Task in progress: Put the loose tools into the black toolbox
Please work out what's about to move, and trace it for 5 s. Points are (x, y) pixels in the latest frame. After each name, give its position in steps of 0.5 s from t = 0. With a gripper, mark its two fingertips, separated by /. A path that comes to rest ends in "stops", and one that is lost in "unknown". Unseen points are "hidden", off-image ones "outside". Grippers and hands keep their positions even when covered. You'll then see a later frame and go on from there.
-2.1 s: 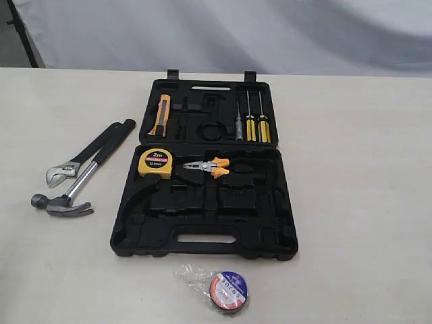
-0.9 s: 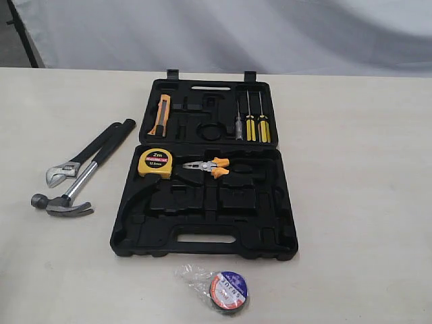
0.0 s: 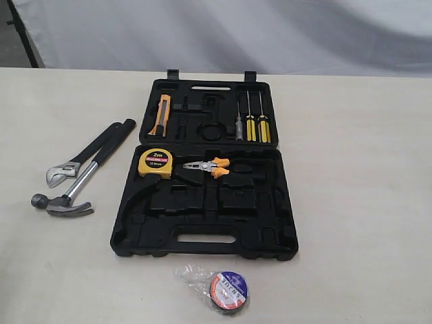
wrapped electrical tape roll: (225, 290) (225, 290) (225, 290) (225, 290) (226, 291) (230, 277) (227, 188) (222, 118) (213, 123) (213, 126) (210, 126)
robot's right gripper: outside (364, 208)/(364, 208) (233, 284)/(234, 284) (201, 292)/(253, 273) (201, 298)/(252, 281) (214, 297)/(252, 282) (220, 138)/(255, 129) (211, 123)/(240, 118) (198, 128)/(226, 125) (198, 131)/(229, 128) (204, 122)/(223, 118)

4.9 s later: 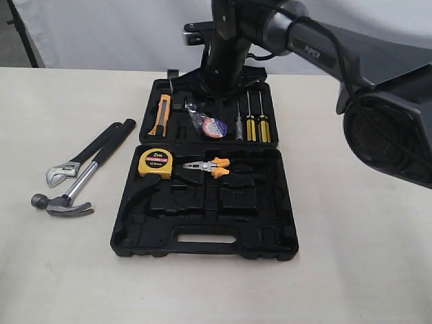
claw hammer: (86, 173) (86, 173) (86, 173) (86, 173) (85, 173) (82, 179) (81, 181) (84, 162) (90, 131) (133, 147) (200, 194)
adjustable wrench: (81, 156) (81, 156) (81, 156) (81, 156) (78, 157) (62, 163) (55, 165) stops
robot's right gripper: (198, 108)/(225, 104) (200, 109)/(224, 105) (71, 173)/(92, 164) (56, 180)/(89, 174) (69, 189)/(92, 186) (73, 189)/(83, 188) (70, 184)/(90, 178) (83, 200)/(93, 196) (62, 114)/(75, 113) (170, 172)/(182, 170) (189, 204)/(206, 208)

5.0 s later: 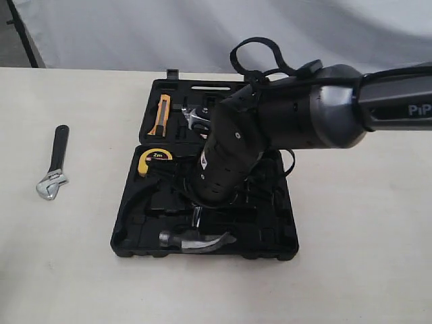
claw hammer: (200, 194) (200, 194) (200, 194) (200, 194) (214, 187) (223, 194) (216, 220) (213, 232) (214, 231) (207, 210) (196, 200)
robot's right gripper: (189, 204)/(206, 208) (178, 170)/(215, 172) (207, 190)/(207, 186) (213, 208)/(194, 188) (207, 208)/(200, 201) (198, 181)/(197, 170) (184, 233)/(185, 221) (167, 227)/(175, 192) (189, 242)/(195, 208) (183, 216)/(185, 205) (153, 194)/(159, 192)

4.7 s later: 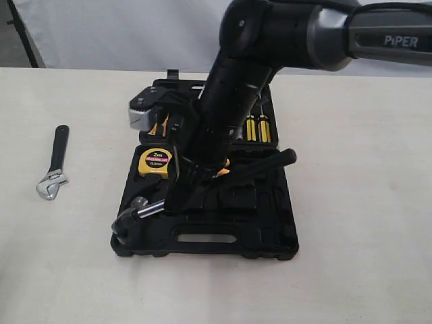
wrapped electrical tape roll: hidden hidden (209, 126) (212, 123) (215, 118) (215, 118) (215, 118) (215, 118) hidden hidden hidden
claw hammer: (199, 192) (193, 205) (188, 218) (199, 217) (220, 209) (220, 210) (220, 209) (220, 209) (200, 232) (193, 243) (192, 246)
open black toolbox: (206, 172) (206, 172) (207, 172) (212, 169) (219, 163) (219, 163) (219, 163) (219, 163) (206, 181) (203, 190) (203, 194)
robot's right gripper: (171, 211)/(174, 203) (149, 190)/(157, 190) (145, 223)/(153, 227) (159, 219)/(167, 225) (186, 177)/(207, 197) (195, 144)/(209, 150) (205, 192)/(205, 192) (197, 224)/(197, 224) (173, 248)/(173, 248) (172, 262)/(172, 262) (166, 242)/(177, 224)

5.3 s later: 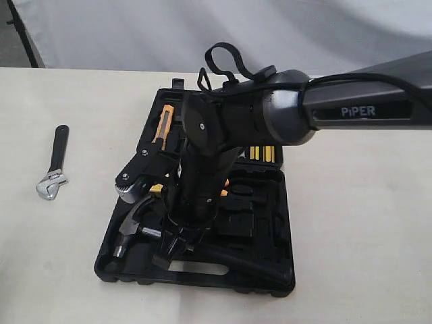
claw hammer: (192, 245) (196, 225) (198, 231) (199, 233) (197, 239) stops
robot's right gripper: (176, 249)/(186, 230) (176, 230)/(179, 220) (178, 233)/(180, 222) (165, 222)/(174, 197) (172, 219)/(172, 219) (169, 210)/(169, 210) (213, 241)/(213, 241) (215, 233)/(216, 233) (286, 155)/(286, 155) (295, 145)/(295, 145) (280, 138)/(280, 138)

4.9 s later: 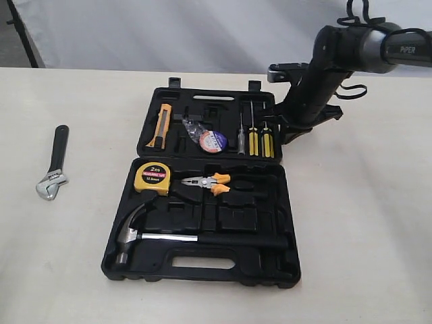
adjustable wrench: (55, 165) (55, 165) (55, 165) (55, 165) (55, 165) (55, 165) (55, 165) (55, 165) (60, 165) (64, 164) (74, 162)
robot's right gripper: (282, 141)/(282, 141) (274, 108)/(274, 108) (98, 146)/(99, 145) (55, 142)/(56, 142) (25, 161)/(59, 154) (33, 165)/(65, 158) (47, 182)/(75, 173) (52, 188)/(80, 177) (34, 189)/(56, 169) (33, 195)/(68, 169) (65, 198)/(91, 178)

